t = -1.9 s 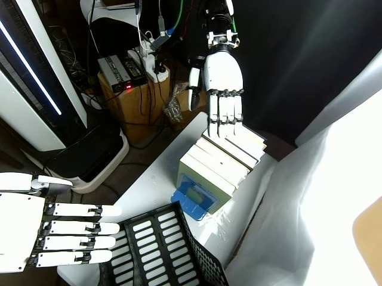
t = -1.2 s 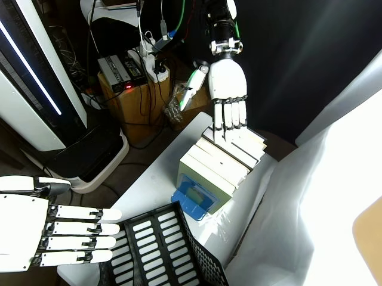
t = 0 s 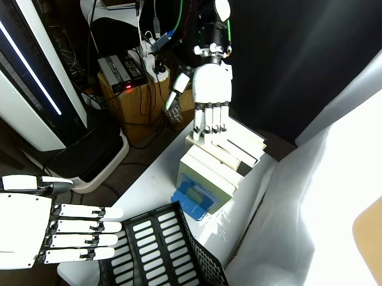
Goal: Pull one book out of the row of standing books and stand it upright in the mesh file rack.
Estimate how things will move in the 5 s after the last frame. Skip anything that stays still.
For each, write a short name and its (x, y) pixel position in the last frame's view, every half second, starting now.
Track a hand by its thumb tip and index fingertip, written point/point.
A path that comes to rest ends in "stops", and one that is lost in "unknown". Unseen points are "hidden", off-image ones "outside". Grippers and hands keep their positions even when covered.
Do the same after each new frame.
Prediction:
cream hardcover book: (209, 160) (206, 158) (202, 157) (199, 155) (193, 152) stops
left robot hand: (72, 184)/(123, 213) (71, 185)/(122, 214) (71, 185)/(122, 214) (71, 185)/(121, 215) (71, 186)/(121, 216) (69, 182)/(119, 208) (81, 160)/(134, 175) (105, 142)/(154, 147) (131, 135)/(169, 133) (157, 128)/(184, 118) (171, 116)/(196, 109)
right robot hand: (167, 109)/(196, 139) (160, 103)/(186, 134) (153, 96)/(176, 128) (146, 90)/(167, 123) (138, 83)/(156, 116) (135, 73)/(155, 110) (165, 61)/(191, 99) (195, 59)/(228, 90) (214, 62)/(253, 83) (232, 65)/(277, 76) (236, 66)/(266, 71)

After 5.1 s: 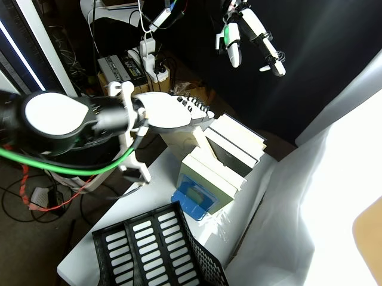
cream hardcover book: (191, 151) (191, 151) (191, 151) (191, 151) (191, 151) (192, 151) (194, 155) (194, 155) (196, 157) (196, 157) (193, 148)
left robot hand: (173, 113)/(199, 107) (167, 116)/(196, 107) (161, 123)/(191, 109) (161, 130)/(192, 114) (163, 137)/(194, 120) (168, 142)/(198, 125) (168, 143)/(195, 129) (168, 144)/(194, 129) (174, 150)/(195, 133) (174, 150)/(195, 133) (172, 137)/(190, 121)
right robot hand: (236, 67)/(261, 70) (240, 66)/(279, 74) (245, 61)/(282, 68) (249, 55)/(285, 62) (252, 50)/(286, 57) (250, 48)/(286, 53) (245, 44)/(282, 49) (245, 35)/(285, 42) (247, 28)/(288, 32) (247, 28)/(288, 32) (246, 29)/(290, 37)

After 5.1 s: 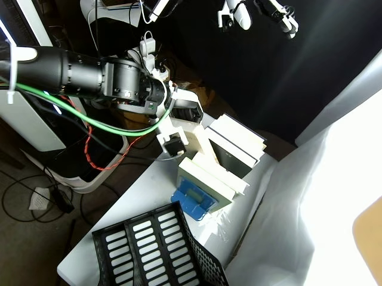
cream hardcover book: (193, 147) (193, 142) (195, 140) (204, 139) (214, 139) (225, 140) (220, 162) (203, 200) (156, 244) hidden (117, 278)
left robot hand: (172, 135)/(189, 119) (170, 129)/(189, 115) (173, 126)/(193, 113) (180, 125)/(205, 111) (190, 126)/(219, 109) (199, 128)/(234, 107) (185, 152)/(232, 121) (156, 192)/(220, 146) (106, 236)/(197, 199) (97, 281)/(179, 278) (88, 260)/(157, 262)
right robot hand: (246, 29)/(290, 38) (246, 29)/(290, 36) (247, 29)/(292, 35) outside outside outside outside outside outside (236, 50)/(283, 64) (235, 53)/(282, 65)

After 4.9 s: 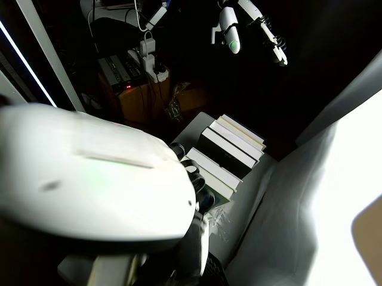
cream hardcover book: (112, 281) (138, 265) (166, 253) (170, 254) (164, 259) (167, 256) (170, 254) stops
left robot hand: (81, 265)/(155, 268) (117, 240)/(166, 238) (150, 231)/(185, 226) (156, 234)/(186, 230) (152, 241)/(184, 237) (152, 247)/(189, 239) (152, 254)/(193, 240) (147, 254)/(195, 236) (140, 253)/(197, 231) (140, 248)/(203, 224) (167, 229)/(224, 211)
right robot hand: (235, 53)/(282, 65) (234, 54)/(281, 65) (233, 55)/(278, 65) (231, 56)/(276, 67) (230, 58)/(274, 69) (229, 58)/(273, 69) (228, 57)/(272, 70) (227, 58)/(271, 70) (227, 59)/(270, 71) (226, 60)/(268, 72) (225, 63)/(266, 73)

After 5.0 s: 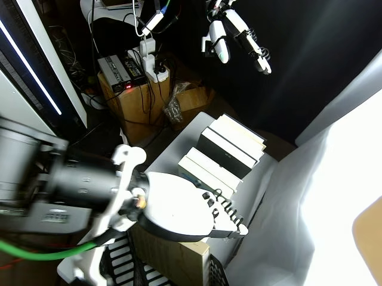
left robot hand: (167, 229)/(224, 211) (160, 241)/(213, 228) (164, 229)/(212, 238) (161, 222)/(205, 234) (157, 215)/(198, 230) (152, 210)/(192, 223) (146, 211)/(188, 210) (139, 211)/(183, 197) (135, 221)/(183, 198) (136, 245)/(189, 218) (136, 243)/(191, 218)
right robot hand: (225, 63)/(266, 73) (225, 64)/(266, 74) (224, 64)/(265, 76) (223, 64)/(265, 76) (223, 63)/(265, 76) (223, 63)/(264, 76) (222, 63)/(264, 76) (222, 63)/(263, 76) (222, 64)/(262, 77) (221, 66)/(261, 79) (219, 67)/(260, 80)

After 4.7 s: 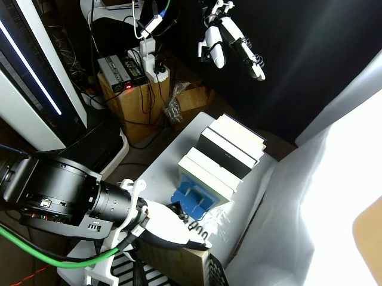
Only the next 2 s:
left robot hand: (136, 255)/(191, 226) (135, 234)/(191, 213) (138, 198)/(195, 188) (126, 127)/(188, 128) (81, 101)/(149, 97)
right robot hand: (220, 67)/(260, 80) (219, 67)/(259, 80) (219, 65)/(260, 79) (218, 55)/(263, 70) (209, 46)/(257, 64)

